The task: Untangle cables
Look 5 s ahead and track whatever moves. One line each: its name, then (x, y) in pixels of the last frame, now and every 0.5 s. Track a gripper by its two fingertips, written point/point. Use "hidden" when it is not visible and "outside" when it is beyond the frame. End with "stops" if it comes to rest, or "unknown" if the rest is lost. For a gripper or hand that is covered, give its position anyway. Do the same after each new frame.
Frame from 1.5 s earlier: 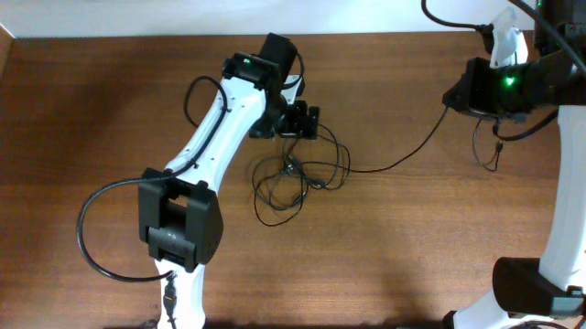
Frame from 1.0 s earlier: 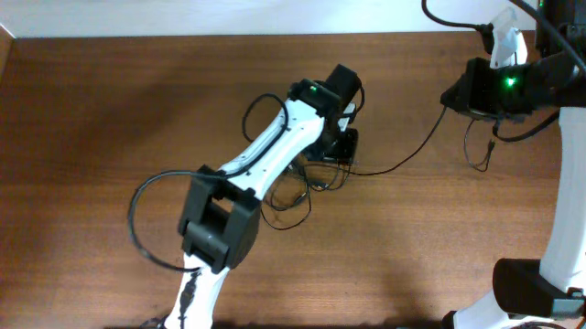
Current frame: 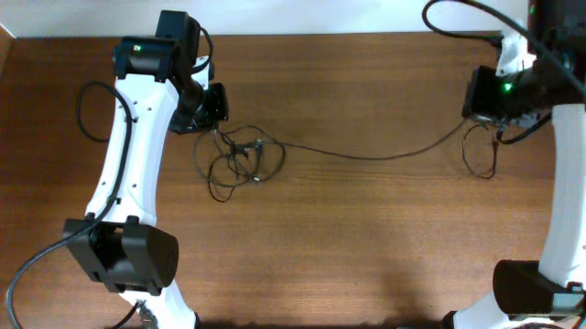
long thin black cable: (371, 155) (382, 178) (394, 201) (398, 201) (398, 201) (398, 201) (398, 200) (397, 198) (396, 196) (395, 194) (396, 192)
thick black cable: (238, 156) (244, 159) (251, 163) (264, 159) (264, 159) (264, 159) (261, 157) (258, 155) (255, 154) (251, 152) (250, 152)
shorter thin black cable: (235, 165) (244, 168) (254, 170) (261, 171) (261, 171) (261, 171) (258, 170) (255, 169) (252, 168) (246, 167) (245, 166)
robot's left gripper: (216, 126)/(217, 126) (219, 137)/(220, 137) (238, 133)/(240, 132) (241, 129)/(243, 128) (297, 146)/(307, 147) (213, 150)/(241, 144) (201, 154)/(242, 144) stops
robot's right gripper: (467, 110)/(467, 110) (489, 182)/(489, 182) (424, 209)/(424, 209) (399, 200)/(402, 200) (391, 189)/(410, 194) (318, 186)/(333, 184) (310, 186)/(323, 182) (302, 181)/(315, 177) (296, 174)/(311, 169) (288, 160)/(301, 156) (303, 171)/(303, 171)

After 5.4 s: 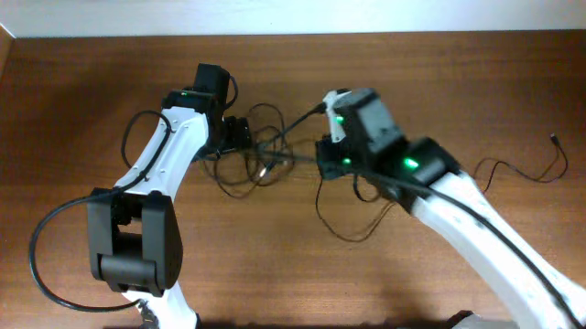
long thin black cable: (403, 187) (439, 175) (478, 175) (488, 183) (493, 187) (493, 187) (493, 187) (494, 174) (516, 170) (519, 173) (522, 175)
thick black cable: (255, 155) (284, 155) stops
shorter thin black cable: (253, 164) (268, 169) stops
robot's right gripper: (320, 148)/(320, 148) (398, 104)/(398, 104) (519, 128)/(520, 128) (574, 214)/(574, 214) (508, 174)/(527, 213) (420, 166)/(455, 188) (376, 180)/(415, 189) (411, 180)/(411, 180) (517, 143)/(518, 143) (506, 153)/(542, 182) (480, 121)/(515, 146)

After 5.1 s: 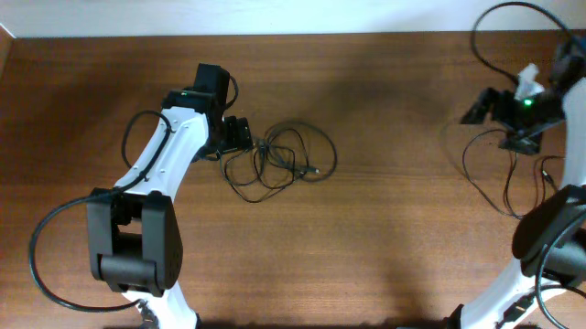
thick black cable: (284, 155) (284, 155) (284, 155) (283, 157) (282, 158) (282, 160) (279, 160) (279, 160) (295, 181) (298, 186) (298, 186)
shorter thin black cable: (268, 169) (268, 169) (268, 169) (268, 169) (268, 169) (268, 169) (268, 169) (268, 169) (286, 199) (290, 205) (290, 203)
robot's left gripper: (202, 154)/(242, 144) (204, 156)/(245, 146) (226, 159)/(227, 159) (227, 163)/(227, 163) (229, 172)/(230, 172) (220, 165)/(244, 156) (205, 158)/(241, 145) stops
robot's right gripper: (460, 122)/(496, 144) (353, 151)/(391, 153) (334, 177)/(370, 175) (336, 189)/(355, 189) (282, 164)/(292, 161) (279, 153)/(284, 152) (264, 162)/(272, 161) (272, 162)/(278, 161) (310, 217)/(312, 217) (292, 195)/(303, 194) (279, 205)/(290, 202)

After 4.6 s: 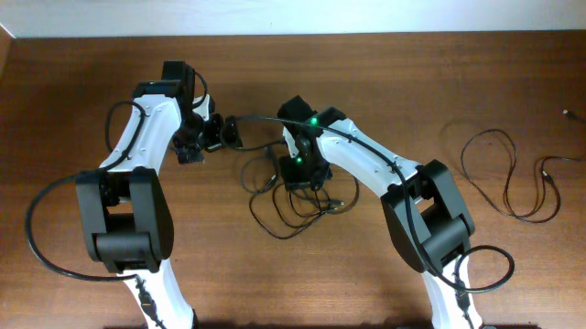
thick black cable: (299, 186) (297, 185) (296, 184) (286, 176) (275, 181) (279, 194) (277, 191) (276, 189) (275, 180) (266, 172) (258, 177)
shorter thin black cable: (290, 205) (289, 203) (289, 201) (285, 187) (290, 181) (304, 181) (301, 172) (300, 167) (308, 162) (334, 147) (350, 175)
robot's left gripper: (205, 158)/(241, 145) (205, 158)/(241, 145) (205, 158)/(241, 145) (205, 158)/(241, 145) (205, 158)/(241, 145) (205, 158)/(241, 145) (205, 152)/(241, 139) (262, 156)/(284, 139) (272, 162)/(272, 162) (248, 160)/(249, 160) (243, 156)/(246, 156)
robot's right gripper: (287, 189)/(297, 187) (281, 209)/(292, 207) (289, 194)/(290, 194) (282, 151)/(283, 151) (289, 133)/(290, 133) (313, 120)/(313, 120) (314, 109)/(315, 109) (315, 112)/(315, 112) (336, 92)/(336, 92) (470, 58)/(470, 58) (393, 143)/(393, 143)

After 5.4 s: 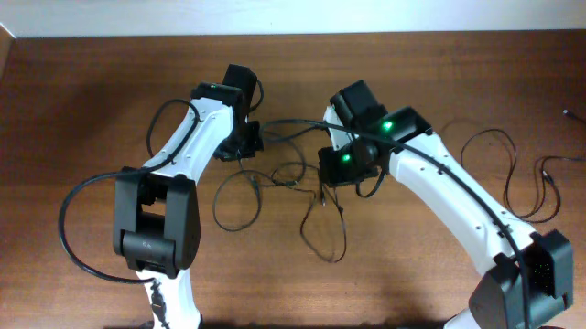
thick black cable: (256, 178) (256, 178) (256, 178) (264, 176) (281, 175) (289, 175) (283, 171) (272, 164) (259, 164) (246, 165) (250, 184)
shorter thin black cable: (317, 207) (314, 211) (314, 212) (299, 200) (312, 198) (320, 198) (325, 185) (333, 162) (334, 160) (334, 163) (354, 173)
robot's left gripper: (242, 156)/(247, 155) (241, 157)/(247, 155) (241, 157)/(247, 155) (241, 157)/(247, 155) (243, 156)/(245, 156) (251, 157)/(263, 155) (261, 168)/(261, 168) (217, 169)/(217, 169) (207, 169)/(208, 168) (202, 167)/(204, 166) (200, 166)/(204, 165)
robot's right gripper: (321, 177)/(327, 176) (300, 186)/(331, 191) (277, 200)/(304, 189) (286, 180)/(286, 180) (344, 161)/(344, 161) (344, 161)/(344, 161) (345, 160)/(345, 160) (335, 101)/(335, 101) (404, 108)/(404, 108) (335, 127)/(336, 127) (362, 121)/(362, 121)

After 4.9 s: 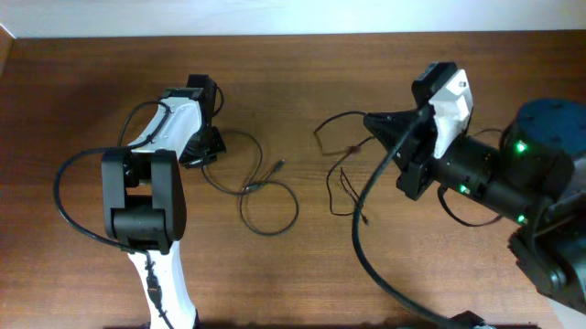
shorter thin black cable: (351, 163) (369, 215) (384, 258) (384, 258) (384, 258) (384, 258) (384, 258) (384, 258) (384, 263) (385, 268) (386, 253)
robot's left gripper: (201, 167)/(204, 166) (199, 165)/(203, 164) (196, 166)/(203, 163) (176, 167)/(213, 154) stops
robot's right gripper: (368, 118)/(368, 118) (362, 171)/(363, 171) (359, 209)/(372, 206) (373, 207)/(401, 203) (385, 234)/(407, 246) (391, 233)/(407, 250) (379, 228)/(393, 252) (376, 231)/(390, 255) (370, 226)/(391, 260) (390, 237)/(408, 278) (381, 240)/(382, 241)

